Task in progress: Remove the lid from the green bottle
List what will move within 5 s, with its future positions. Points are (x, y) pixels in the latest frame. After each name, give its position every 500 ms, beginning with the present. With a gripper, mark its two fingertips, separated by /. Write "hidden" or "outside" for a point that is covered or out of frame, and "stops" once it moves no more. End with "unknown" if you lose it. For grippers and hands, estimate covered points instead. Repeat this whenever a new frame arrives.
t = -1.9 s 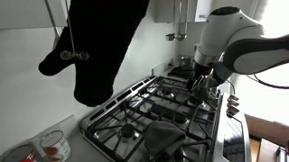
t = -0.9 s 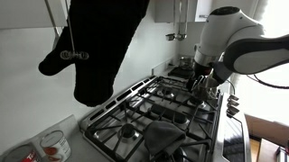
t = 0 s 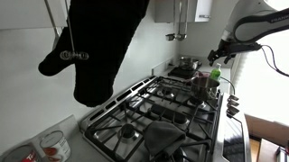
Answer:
gripper: (224, 63)/(211, 66) (229, 64)/(215, 66) (229, 64)/(215, 65) (235, 61)/(221, 62) (234, 61)/(223, 61) (233, 61)/(222, 61) (229, 63)/(221, 64) (226, 63)/(220, 64) (224, 64)/(220, 65) (222, 65)/(219, 66) (220, 66)/(217, 67)

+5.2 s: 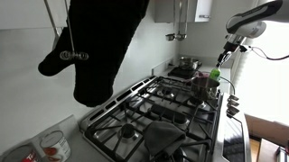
small white bottle cap: (218, 65) (219, 64) (218, 65) (220, 62) (222, 59) (228, 63) (235, 70) (237, 73) (231, 78) (225, 85) (221, 87)
gripper: (219, 66)/(218, 67) (220, 66)/(218, 66) (219, 66)/(218, 67) (219, 65)/(218, 66) (221, 61)/(220, 61) (238, 62)/(235, 63) (241, 74)/(238, 74) (240, 74)/(237, 74) (232, 78)/(230, 79) (226, 85)/(225, 86) (224, 86)/(222, 87)

